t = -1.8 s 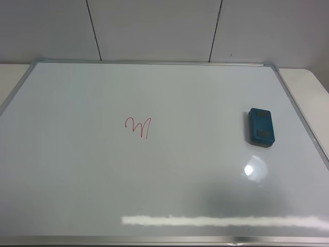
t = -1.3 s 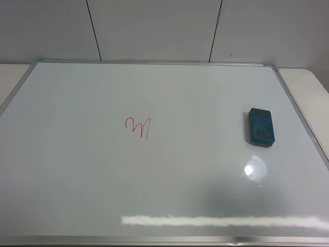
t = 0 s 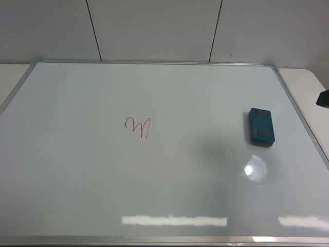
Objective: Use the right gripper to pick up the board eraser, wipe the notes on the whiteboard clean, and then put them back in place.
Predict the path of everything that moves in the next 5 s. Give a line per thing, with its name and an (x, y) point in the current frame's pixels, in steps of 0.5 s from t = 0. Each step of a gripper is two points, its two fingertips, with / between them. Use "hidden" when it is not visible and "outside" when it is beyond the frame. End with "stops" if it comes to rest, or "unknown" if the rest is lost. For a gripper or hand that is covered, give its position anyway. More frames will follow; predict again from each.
black robot gripper: (316, 104)/(328, 125) (306, 95)/(328, 113) (293, 103)/(328, 120) (281, 108)/(327, 124) (266, 111)/(316, 124) (251, 112)/(298, 120) (248, 115)/(293, 122) (244, 123)/(286, 130) (246, 126)/(281, 132) (251, 126)/(277, 131) (249, 124)/(270, 126)

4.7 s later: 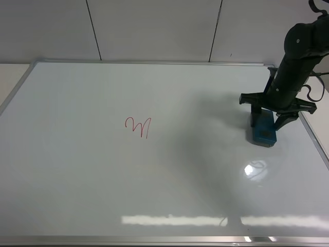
blue board eraser: (263, 128) (256, 123) (249, 118) (229, 115) (200, 119) (178, 119) (158, 125) (147, 129) (147, 130) (146, 131) (151, 125)
black robot gripper: (253, 127)/(276, 130) (247, 123)/(268, 124) (241, 120)/(259, 117) (222, 118)/(237, 111) (195, 123)/(204, 112) (176, 126)/(181, 113) (152, 132)/(157, 118) (137, 137)/(142, 123) (135, 141)/(140, 125) (134, 142)/(140, 126) (140, 133)/(148, 120)

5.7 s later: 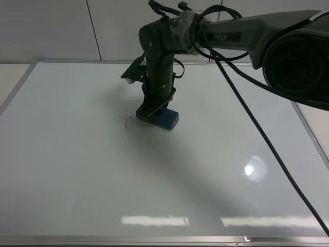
blue board eraser: (157, 117) (160, 115) (153, 115) (123, 128) (128, 124) (143, 115) (156, 106) (167, 95) (175, 84) (206, 90) (247, 106)
black robot gripper: (148, 122)/(158, 111) (149, 121)/(160, 109) (140, 125)/(150, 111) (112, 141)/(119, 124) (120, 136)/(127, 120) (137, 126)/(145, 111) (151, 116)/(162, 102) (159, 105)/(173, 92) (165, 93)/(182, 81) (193, 97)/(214, 87) (232, 110)/(258, 103)

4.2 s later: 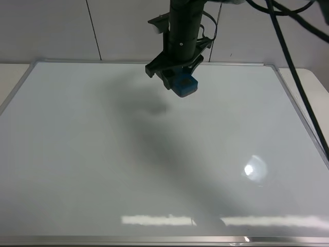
blue board eraser: (179, 81) (223, 97) (252, 113) (262, 125) (265, 126) (273, 132) (266, 134) (258, 135) (256, 136) stops
black robot gripper: (168, 89)/(187, 77) (210, 102)/(233, 93) (238, 117)/(263, 110) (248, 127)/(273, 122) (250, 128)/(277, 123) (241, 127)/(281, 123) (231, 125)/(271, 121) (221, 123)/(260, 117) (232, 112)/(274, 108) (275, 95)/(315, 94) outside

